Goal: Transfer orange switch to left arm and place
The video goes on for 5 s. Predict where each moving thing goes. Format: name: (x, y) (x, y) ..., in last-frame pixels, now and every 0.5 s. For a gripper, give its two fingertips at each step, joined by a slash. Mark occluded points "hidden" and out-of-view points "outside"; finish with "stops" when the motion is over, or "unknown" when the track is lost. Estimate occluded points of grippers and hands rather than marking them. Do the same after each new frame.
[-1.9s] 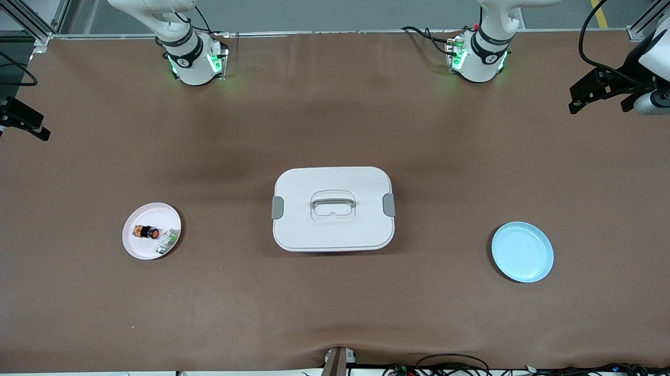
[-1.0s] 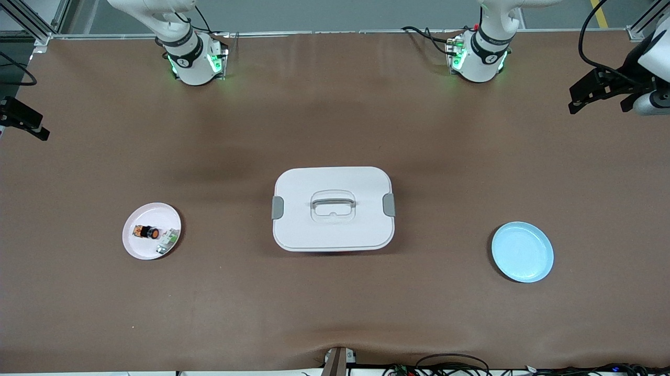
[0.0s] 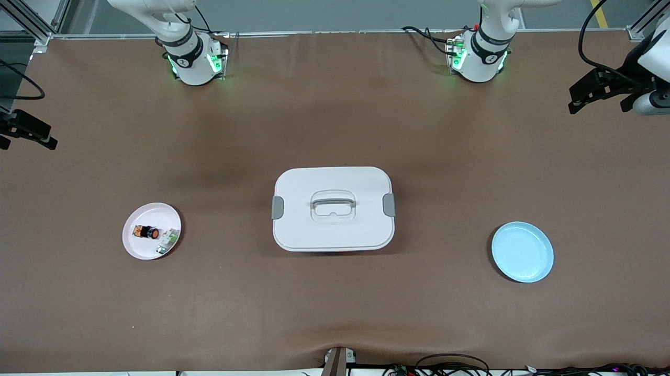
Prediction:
robot's right gripper: (10, 146)/(54, 146) (32, 168)/(73, 168) (63, 198)/(99, 199) (90, 218)/(120, 223) (106, 222)/(134, 227) (123, 220)/(148, 227) (129, 224)/(153, 231) (130, 226)/(155, 233) (131, 228)/(154, 234) (131, 229)/(155, 235) (136, 230)/(154, 235)

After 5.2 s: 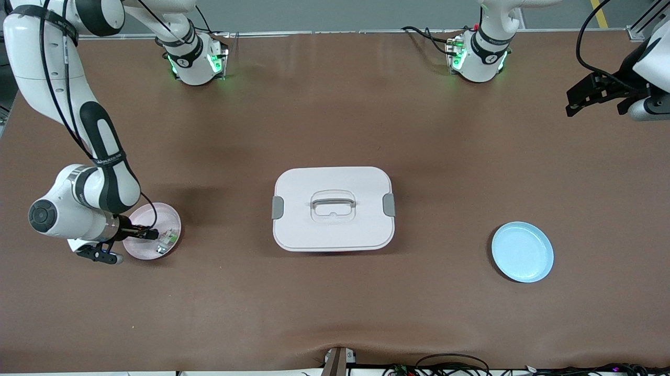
orange and black switch: (147, 232) (142, 227) (144, 216) (171, 207) (202, 199) (233, 190) (270, 176) (307, 163) (337, 154) (352, 156) (364, 157)
robot's left gripper: (569, 112)/(617, 110) (568, 114)/(616, 112) (568, 114)/(616, 112) (569, 114)/(617, 112) (569, 114)/(617, 112) (569, 114)/(617, 112) (569, 114)/(616, 112) (548, 109)/(592, 111) (487, 93)/(527, 105) (456, 108)/(489, 123) (409, 129)/(441, 145)
robot's right gripper: (136, 230)/(154, 235) (133, 228)/(152, 229) (129, 222)/(149, 218) (158, 207)/(173, 207) (196, 197)/(207, 203) (231, 183)/(242, 196) (272, 169)/(280, 190) (316, 158)/(323, 183) (336, 144)/(341, 171) (352, 152)/(357, 178) (365, 151)/(368, 177)

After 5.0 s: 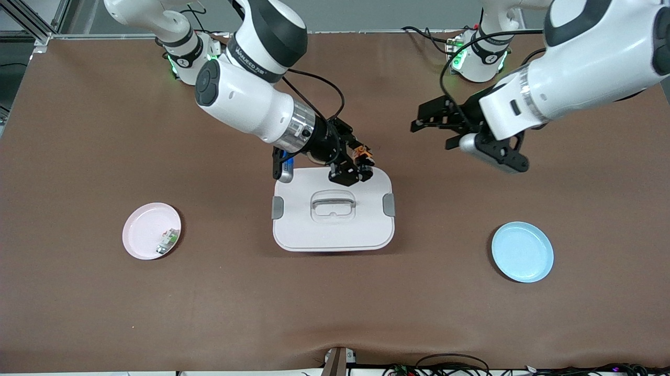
orange and black switch: (363, 157) (368, 158) (368, 157) (369, 157) (369, 157) (370, 157) (371, 158) (376, 162) (392, 170) (417, 180) (447, 192)
robot's left gripper: (413, 127)/(446, 143) (389, 145)/(418, 159) (379, 151)/(405, 163) (370, 150)/(396, 162) (369, 154)/(393, 164) (365, 155)/(385, 164) (369, 157)/(380, 162) (370, 158)/(381, 163) (375, 161)/(386, 166) (402, 174)/(413, 178) (445, 193)/(456, 197)
robot's right gripper: (364, 151)/(367, 177) (369, 152)/(372, 178) (370, 151)/(373, 177) (372, 151)/(375, 177) (375, 149)/(378, 176) (379, 148)/(383, 174) (380, 148)/(383, 175) (381, 148)/(384, 175) (377, 143)/(382, 178) (344, 140)/(357, 172) (278, 135)/(301, 157)

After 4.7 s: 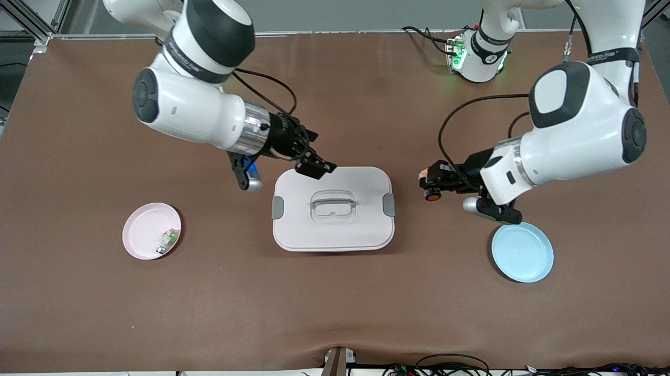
orange and black switch: (429, 185) (464, 199) (499, 214) (514, 229) (525, 244) (530, 253) stops
robot's left gripper: (422, 182)/(433, 186) (467, 201)/(478, 205) (493, 207)/(504, 214) (514, 217)/(522, 227) (525, 239)/(530, 250) (534, 248)/(537, 259) (527, 247)/(529, 258) (528, 242)/(533, 261) (528, 235)/(542, 264) (534, 226)/(563, 250) (547, 213)/(587, 221)
robot's right gripper: (315, 138)/(333, 167) (237, 138)/(264, 154) (168, 147)/(199, 154) (108, 143)/(141, 146) (61, 139)/(94, 146) (41, 143)/(77, 147) (39, 144)/(76, 148) (38, 145)/(75, 148) (37, 145)/(75, 149) (35, 145)/(75, 149) (28, 132)/(68, 136)

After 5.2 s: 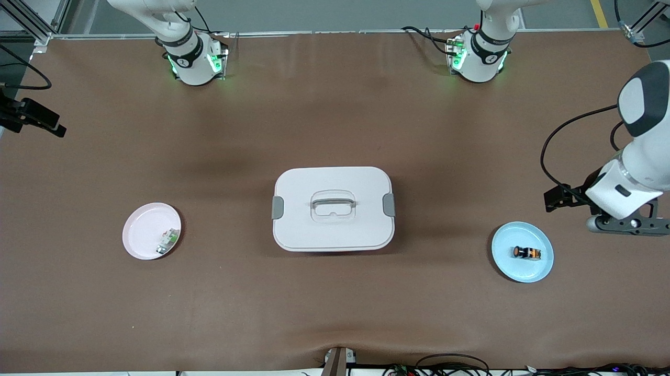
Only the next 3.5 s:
robot's left gripper: (549, 207)/(590, 209) (582, 185)/(629, 185) (604, 163)/(655, 161) (580, 133)/(629, 133) (574, 122)/(621, 122) (572, 119)/(619, 118) (579, 113)/(628, 112) (579, 115)/(627, 114)

